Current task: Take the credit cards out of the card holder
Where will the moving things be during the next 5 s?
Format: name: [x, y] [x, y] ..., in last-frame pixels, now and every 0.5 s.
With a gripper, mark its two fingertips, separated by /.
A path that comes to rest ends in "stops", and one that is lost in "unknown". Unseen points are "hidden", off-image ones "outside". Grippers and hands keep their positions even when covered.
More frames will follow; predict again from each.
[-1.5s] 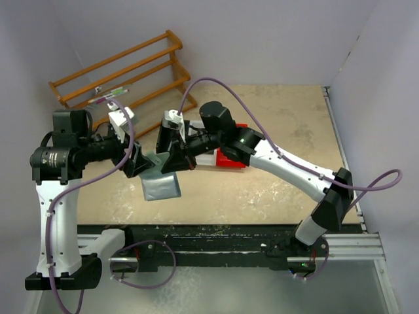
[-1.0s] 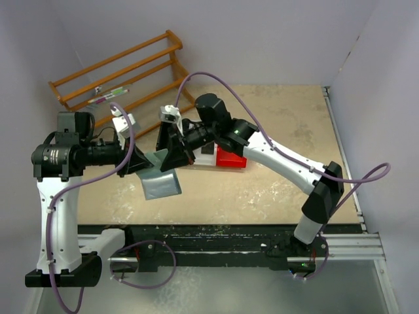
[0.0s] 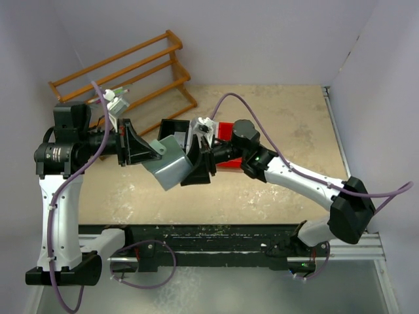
green card holder: [167, 163] [167, 162] [167, 161] [166, 160] [165, 159] [165, 161] [167, 163] [168, 166] [169, 171] stops
robot's left gripper: [162, 155]/[162, 155] [162, 154]/[162, 154] [162, 154]/[162, 154] [161, 154]/[161, 154] [160, 153]/[160, 153] [160, 153]/[160, 153] [160, 154]/[160, 154] [160, 154]/[160, 154] [157, 150]/[161, 157] [155, 152]/[160, 165] [158, 161]/[158, 163]
robot's right gripper: [178, 182]/[175, 171] [179, 177]/[181, 165] [177, 179]/[176, 163] [173, 175]/[174, 162] [175, 176]/[177, 161] [171, 176]/[175, 169] [167, 164]/[172, 161] [158, 166]/[159, 158] [160, 170]/[160, 170] [160, 175]/[160, 174] [160, 174]/[160, 173]

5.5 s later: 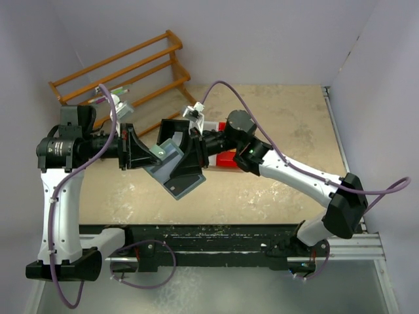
green card holder: [174, 169] [171, 164] [172, 162] [176, 163] [160, 157] [158, 156] [153, 154] [151, 155] [153, 157] [154, 161] [155, 162]
robot's left gripper: [161, 160]/[161, 160] [161, 158]/[161, 158] [160, 155]/[161, 159] [156, 151]/[161, 160] [144, 147]/[157, 166] [137, 145]/[154, 167] [137, 146]/[154, 169] [137, 144]/[154, 165] [137, 144]/[154, 166] [144, 151]/[158, 172] [146, 152]/[158, 173]
robot's right gripper: [168, 176]/[165, 170] [175, 176]/[173, 172] [172, 167]/[172, 166] [173, 164]/[173, 163] [156, 156]/[157, 156] [155, 155]/[156, 154] [150, 152]/[151, 152] [149, 153]/[150, 153] [152, 157]/[153, 157] [151, 161]/[152, 161] [154, 163]/[154, 162]

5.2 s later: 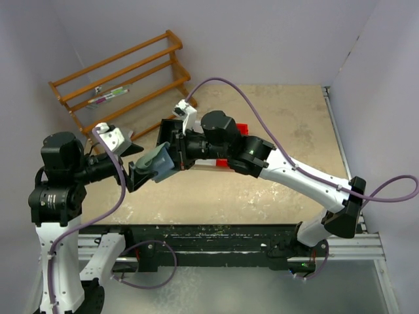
green card holder: [156, 162] [153, 162] [150, 160] [151, 160] [153, 161] [155, 162] [158, 158] [164, 164] [164, 170] [163, 166] [168, 146]
silver credit card: hidden hidden hidden hidden hidden [160, 173] [163, 168] [170, 175] [169, 183] [168, 181] [167, 161]
robot's left gripper: [145, 149]/[158, 170] [145, 152]/[158, 172] [139, 146]/[155, 166] [134, 144]/[153, 163] [136, 140]/[153, 157] [148, 149]/[150, 152] [153, 152]/[154, 154] [158, 159]/[159, 161] [160, 161]/[161, 164] [153, 150]/[162, 168] [153, 148]/[163, 161]
robot's right gripper: [154, 163]/[155, 162] [151, 163]/[152, 162] [149, 162]/[150, 161] [147, 161]/[148, 160] [151, 168]/[152, 167] [154, 175]/[155, 174] [181, 159]/[185, 147] [173, 154]/[173, 143] [160, 167]/[160, 167] [162, 164]/[162, 164] [170, 144]/[170, 144]

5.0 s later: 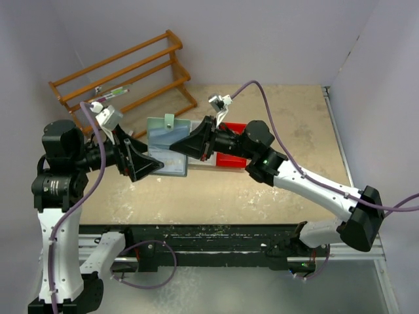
green card holder: [168, 147] [171, 134] [170, 139] [169, 146] [173, 147] [170, 140] [168, 137] [170, 135] [167, 134] [161, 138] [164, 144]
silver credit card: [167, 162] [166, 150] [166, 154] [166, 161] [167, 161] [163, 151] [160, 146] [161, 142] [158, 140] [153, 142] [158, 148]
robot's left gripper: [152, 148]/[163, 161] [164, 157]/[166, 161] [165, 157]/[165, 158] [164, 163]/[164, 164] [163, 162]/[164, 171] [164, 154]/[165, 161] [162, 151]/[163, 155] [162, 147]/[162, 147] [159, 141]/[160, 141] [150, 149]/[151, 148] [159, 154]/[160, 155]
robot's right gripper: [170, 144]/[170, 144] [173, 135]/[173, 135] [171, 139]/[171, 138] [165, 144]/[165, 143] [169, 147]/[169, 147] [168, 139]/[168, 139] [170, 133]/[170, 133] [173, 131]/[173, 131] [184, 126]/[185, 130] [191, 124]/[197, 123] [166, 154]/[168, 151]

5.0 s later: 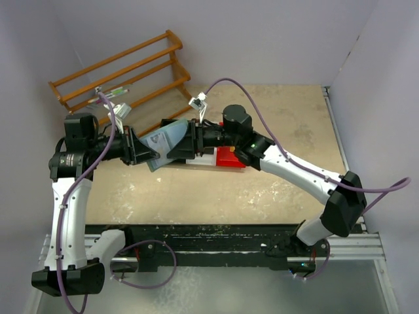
green card holder: [164, 144] [168, 148] [172, 152] [172, 152] [171, 152] [170, 154] [168, 163] stops
silver credit card: [158, 147] [160, 151] [163, 156] [163, 156] [163, 156] [162, 157] [163, 167] [165, 169] [168, 165] [167, 165] [170, 162]
robot's left gripper: [158, 154]/[159, 154] [162, 158]/[163, 159] [162, 160]/[163, 161] [162, 160]/[163, 161] [162, 160]/[163, 161] [162, 161]/[162, 161] [162, 162]/[162, 164] stops
robot's right gripper: [166, 153]/[168, 151] [168, 157]/[169, 153] [172, 151]/[173, 148] [170, 150]/[171, 147] [169, 150]/[170, 147] [167, 151]/[167, 150] [167, 164]/[167, 164] [169, 161]/[169, 161] [171, 156]/[171, 156] [169, 158]/[168, 157] [172, 156]/[172, 156]

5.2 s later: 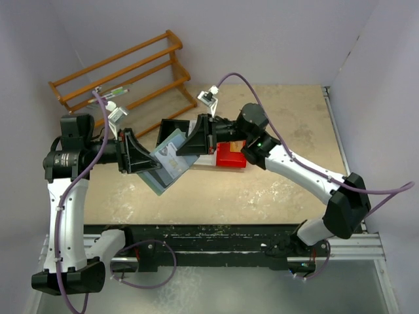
green card holder: [168, 162] [161, 157] [149, 151] [142, 148] [141, 148] [143, 150] [144, 149] [150, 152] [158, 155] [161, 157] [165, 150]
silver credit card: [172, 160] [183, 153] [202, 140] [187, 136] [177, 135] [176, 136] [177, 140] hidden hidden hidden hidden
robot's left gripper: [162, 162]/[162, 164] [159, 157]/[160, 158] [145, 151]/[147, 152] [138, 144]/[140, 145] [136, 149]/[138, 150] [138, 149]/[140, 150] [139, 148]/[140, 149] [145, 150]/[146, 151] [153, 154]/[154, 155] [155, 156]/[156, 157] [153, 156]/[158, 167]
robot's right gripper: [175, 152]/[175, 152] [186, 145]/[186, 145] [207, 134]/[207, 134] [188, 125]/[188, 125] [179, 129]/[179, 129] [178, 126]/[178, 126] [178, 128]/[180, 129] [173, 115]/[184, 114] [181, 158]/[178, 145] [170, 150]/[170, 148] [175, 142]/[175, 142]

